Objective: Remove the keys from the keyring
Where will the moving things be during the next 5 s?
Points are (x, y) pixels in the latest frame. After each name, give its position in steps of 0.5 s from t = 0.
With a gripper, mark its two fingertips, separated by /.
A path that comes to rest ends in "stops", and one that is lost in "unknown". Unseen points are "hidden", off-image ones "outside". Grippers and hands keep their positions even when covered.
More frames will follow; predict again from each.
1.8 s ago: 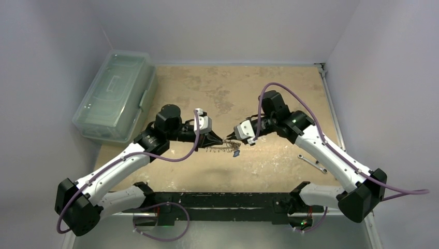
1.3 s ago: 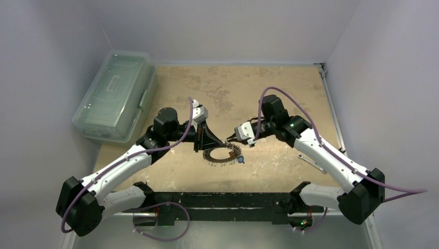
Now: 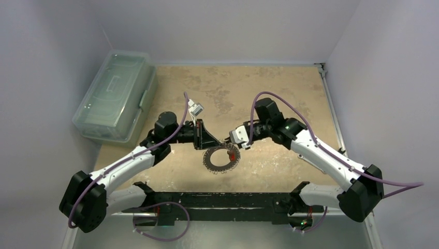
robot's left gripper: (221, 142)/(221, 143) (215, 134)/(218, 141) (217, 135)/(215, 145) (222, 142)/(220, 152) (216, 148)/(215, 153) (216, 144)/(215, 149) (216, 139)/(217, 145) (221, 145)/(220, 152) (220, 152)/(220, 154) (216, 142)/(217, 143) (217, 137)/(218, 139)
robot's right gripper: (225, 142)/(224, 142) (225, 143)/(225, 143) (225, 147)/(225, 147) (225, 146)/(224, 146) (221, 146)/(221, 146) (221, 148)/(221, 148) (218, 146)/(218, 146) (220, 150)/(220, 150) (221, 152)/(221, 152) (223, 146)/(223, 145) (225, 153)/(225, 153)

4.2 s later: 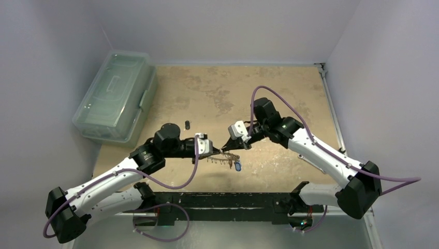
large metal keyring with tagged keys: (222, 158) (220, 162) (217, 165) (217, 161) (216, 158) (211, 156) (224, 158) (222, 163) (218, 161) stops
robot's left gripper: (220, 150)/(220, 151) (217, 134)/(217, 135) (214, 138)/(215, 149) (225, 150)/(223, 161) (225, 154)/(225, 156) (220, 148)/(220, 149) (223, 141)/(223, 142) (215, 135)/(217, 144) (214, 146)/(217, 155) (214, 149)/(214, 155) (218, 147)/(218, 155)

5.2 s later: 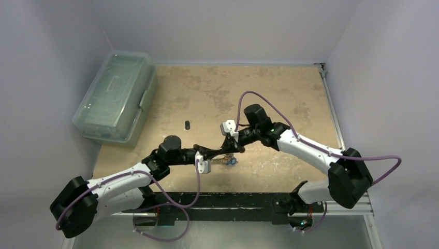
robot's left gripper: (219, 151)/(219, 153) (218, 150)/(219, 151) (220, 149)/(220, 150) (218, 150)/(217, 162) (214, 141)/(214, 149) (220, 146)/(220, 155) (210, 140)/(209, 151) (208, 137)/(207, 147) (215, 136)/(214, 143) (226, 139)/(224, 148) (226, 147)/(226, 148)
robot's right gripper: (219, 152)/(218, 152) (223, 148)/(223, 147) (223, 147)/(223, 146) (223, 140)/(223, 140) (223, 144)/(223, 144) (221, 148)/(221, 148) (220, 140)/(220, 140) (226, 133)/(226, 133) (226, 136)/(226, 135) stops

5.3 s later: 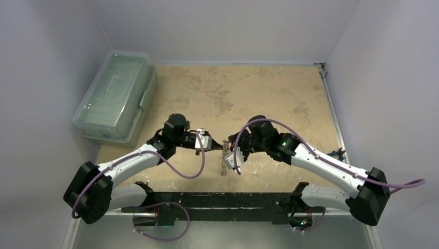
large metal keyring with tagged keys: (225, 158) (222, 157) (225, 155) (228, 152) (230, 153) (230, 153) (225, 153) (223, 158) (225, 164) (228, 165) (228, 146)
robot's left gripper: (223, 147)/(223, 148) (223, 145)/(222, 146) (223, 148)/(223, 149) (223, 146)/(223, 147) (224, 148)/(225, 150) (220, 141)/(221, 149) (222, 143)/(222, 151) (223, 136)/(222, 143) (224, 144)/(223, 150) (225, 146)/(224, 152) (207, 119)/(208, 126)
robot's right gripper: (229, 138)/(229, 138) (229, 138)/(229, 138) (227, 138)/(227, 138) (229, 135)/(229, 134) (231, 133)/(231, 133) (231, 135)/(231, 135) (232, 135)/(232, 135) (231, 142)/(232, 141) (231, 151)/(231, 151) (230, 154)/(230, 154) (226, 124)/(226, 124)

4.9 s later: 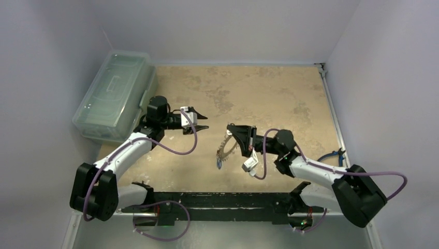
large metal keyring with tagged keys: (228, 147) (228, 140) (229, 145) (225, 142) (224, 141) (230, 142) (230, 141) (232, 138) (231, 137) (235, 134) (236, 133)
robot's left gripper: (208, 119)/(209, 127) (208, 138)/(208, 146) (216, 146)/(218, 153) (217, 144)/(220, 152) (208, 115)/(213, 125) (191, 131)/(196, 139) (202, 141)/(204, 148) (201, 132)/(202, 141) (212, 129)/(214, 135) (216, 130)/(218, 137) (219, 128)/(222, 134)
robot's right gripper: (227, 127)/(227, 127) (226, 137)/(226, 137) (227, 145)/(227, 144) (225, 146)/(225, 145) (221, 140)/(221, 140) (218, 146)/(218, 146) (214, 143)/(214, 143) (216, 136)/(216, 136) (215, 135)/(215, 135) (220, 131)/(220, 131) (220, 130)/(221, 130)

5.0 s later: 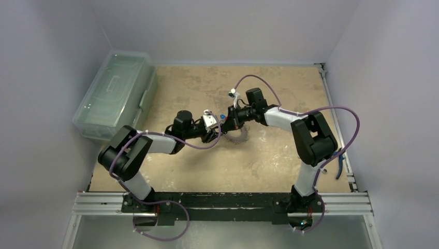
robot's right gripper: (221, 130)/(221, 130) (221, 131)/(221, 131) (221, 134)/(221, 134) (222, 135)/(222, 134) (222, 134)/(222, 134) (221, 134)/(221, 134) (228, 125)/(229, 125) (227, 126)/(227, 126) (222, 130)/(222, 130) (219, 130)/(219, 130) (217, 125)/(217, 125)

